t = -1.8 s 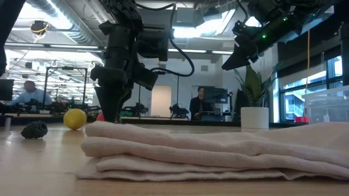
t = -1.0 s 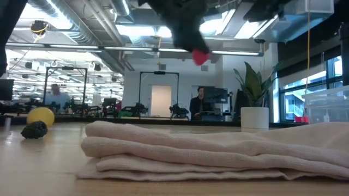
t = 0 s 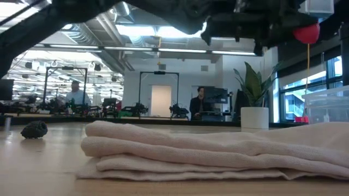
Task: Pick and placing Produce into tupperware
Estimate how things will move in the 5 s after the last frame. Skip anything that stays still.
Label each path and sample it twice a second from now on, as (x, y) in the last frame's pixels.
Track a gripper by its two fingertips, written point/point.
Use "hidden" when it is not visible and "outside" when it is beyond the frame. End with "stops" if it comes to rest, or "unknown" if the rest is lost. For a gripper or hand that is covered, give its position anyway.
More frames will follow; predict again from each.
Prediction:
red strawberry: (306, 32) (324, 59) (335, 82) (341, 102) (347, 122) stops
robot's left gripper: (311, 31)/(320, 19) (334, 63)/(347, 54) (333, 67)/(348, 57) (327, 68)/outside (246, 51)/(251, 42) (180, 32)/(175, 17) outside (95, 37)/(85, 15) (51, 74)/(24, 49) (43, 67)/(10, 30) (48, 95)/(23, 79)
robot's right gripper: (256, 22)/(261, 26) (257, 22)/(261, 26) (257, 22)/(262, 27) (259, 25)/(263, 29) (258, 24)/(263, 28) (253, 26)/(259, 31) (247, 36)/(251, 43) (238, 28)/(242, 37) (228, 40)/(232, 48) (224, 41)/(229, 49) (225, 41)/(229, 49)

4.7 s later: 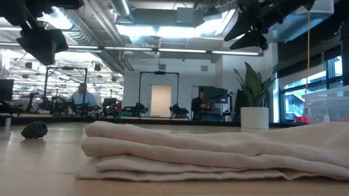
dark bumpy berry: (34, 130) (34, 130) (34, 130) (35, 128) (36, 126) (85, 106) (187, 82) (233, 98) (243, 119) (250, 130) (250, 130)
robot's left gripper: (49, 65)/(19, 29) (41, 124)/(14, 122) (46, 133)/(29, 137) (48, 133)/(35, 136) (41, 135)/(34, 136) (87, 102)/(85, 100) (196, 80)/(199, 78) (242, 101)/(246, 100) (241, 110)/(245, 109) (233, 84)/(236, 83) (156, 61)/(157, 58)
robot's right gripper: (224, 41)/(229, 49) (225, 41)/(229, 49) (225, 41)/(229, 49) (225, 41)/(229, 49) (225, 41)/(229, 49) (225, 41)/(229, 49) (224, 40)/(229, 48) (230, 44)/(235, 52) (244, 35)/(249, 43) (251, 36)/(254, 44) (252, 43)/(249, 51)

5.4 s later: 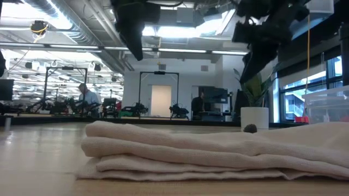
dark bumpy berry: (250, 130) (250, 130) (250, 130) (250, 130) (250, 130) (258, 78) (274, 33) hidden hidden hidden hidden
robot's right gripper: (245, 77)/(241, 82) (253, 112)/(245, 112) (252, 129)/(244, 128) (253, 136)/(246, 134) (252, 136)/(248, 135) (236, 80)/(235, 81) (305, 31)/(306, 35) (343, 87)/(346, 91) outside outside outside

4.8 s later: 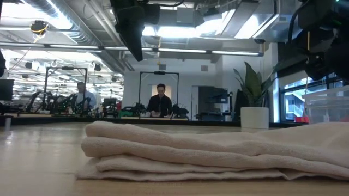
robot's left gripper: (140, 61)/(140, 61) (159, 42)/(160, 39) (133, 1)/outside (101, 16)/(101, 6) (93, 27)/(93, 9) (57, 35)/(63, 20) outside outside outside outside outside
robot's right gripper: outside (267, 16)/(269, 32) (228, 16)/(231, 27) (203, 39)/(206, 48) (202, 40)/(205, 49) (202, 39)/(205, 49) (201, 38)/(205, 48) stops

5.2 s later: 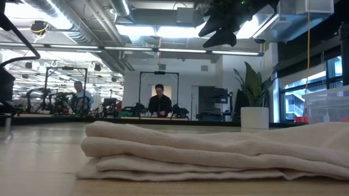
yellow lemon: hidden hidden hidden hidden hidden hidden hidden (82, 70) (189, 36) (254, 29) (300, 28)
robot's left gripper: outside outside outside outside outside outside outside (80, 79)/(87, 72) (187, 40)/(192, 25) (258, 35)/(266, 18) (298, 29)/(309, 10)
robot's right gripper: (199, 36)/(204, 47) (199, 36)/(204, 47) (199, 35)/(203, 46) (199, 35)/(203, 46) (200, 35)/(203, 46) (200, 35)/(203, 46) (200, 35)/(203, 46) (198, 21)/(201, 33) outside/(215, 4) (232, 8)/(235, 17) outside/(272, 7)

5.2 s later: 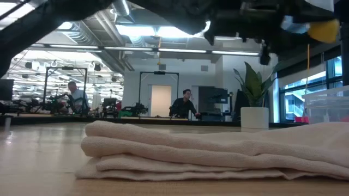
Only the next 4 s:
yellow lemon: (323, 29) (335, 73) (338, 91) (341, 110) (343, 124) stops
robot's left gripper: (324, 35)/(339, 14) (335, 78)/outside (335, 80)/outside (306, 55)/(324, 41) outside (158, 5)/outside (111, 43)/(118, 37) (101, 45)/(108, 39) (96, 50)/(103, 44)
robot's right gripper: outside/(274, 4) outside/(268, 9) outside/(267, 9) outside/(268, 6) outside/(264, 8) (255, 26)/(259, 30) (262, 49)/(270, 50) (275, 47)/(285, 48) (280, 51)/(290, 53)

